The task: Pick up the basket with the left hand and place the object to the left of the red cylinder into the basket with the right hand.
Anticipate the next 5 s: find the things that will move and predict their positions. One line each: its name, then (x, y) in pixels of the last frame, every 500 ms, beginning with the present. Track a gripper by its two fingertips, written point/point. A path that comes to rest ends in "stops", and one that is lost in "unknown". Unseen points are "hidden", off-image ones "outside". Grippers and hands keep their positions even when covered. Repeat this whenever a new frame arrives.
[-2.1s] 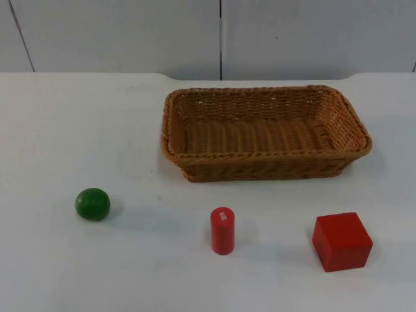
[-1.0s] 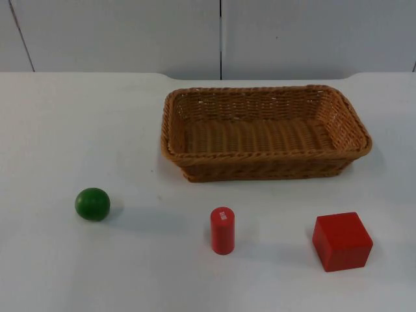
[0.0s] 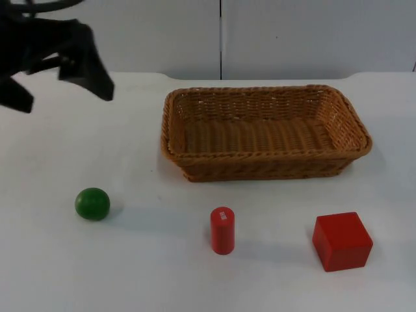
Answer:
brown wicker basket: (265, 132) (265, 132) (266, 131) (274, 80) (283, 16) (209, 17) (135, 17) (70, 12) (21, 5) (10, 4) (5, 4)
robot's left gripper: (37, 103)/(101, 92) (135, 108)/(183, 99) (167, 142)/(191, 139) (181, 133)/(187, 131) (178, 27)/(184, 23) outside (4, 31)/(12, 27) outside outside outside outside
robot's right gripper: outside outside outside outside outside outside outside (257, 258)/(306, 199) (113, 232)/(163, 183) (54, 218)/(100, 172) (58, 244)/(98, 199)

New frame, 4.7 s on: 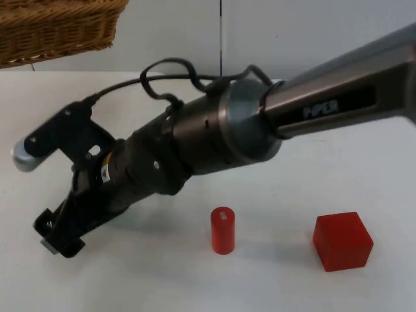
brown wicker basket: (5, 4) (5, 4) (5, 5) (5, 5) (5, 6) (5, 6) (35, 29) (71, 58) (108, 87) (128, 121) (136, 142)
green ball: hidden hidden hidden (127, 16) hidden hidden hidden hidden (177, 103) (184, 129) (190, 150)
robot's left gripper: outside outside outside outside outside outside outside outside (12, 94)/(19, 91) (49, 144)/(56, 140) (20, 128)/(66, 105)
robot's right gripper: (53, 229)/(96, 184) (65, 234)/(91, 206) (94, 217)/(115, 193) (109, 69)/(138, 45) outside outside outside outside outside outside outside

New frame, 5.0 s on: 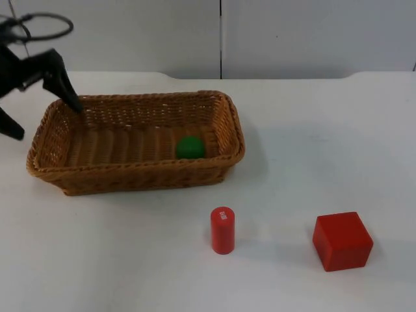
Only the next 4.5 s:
robot's left gripper: (20, 128)/(66, 105) outside/(12, 14) outside outside outside outside outside outside outside outside

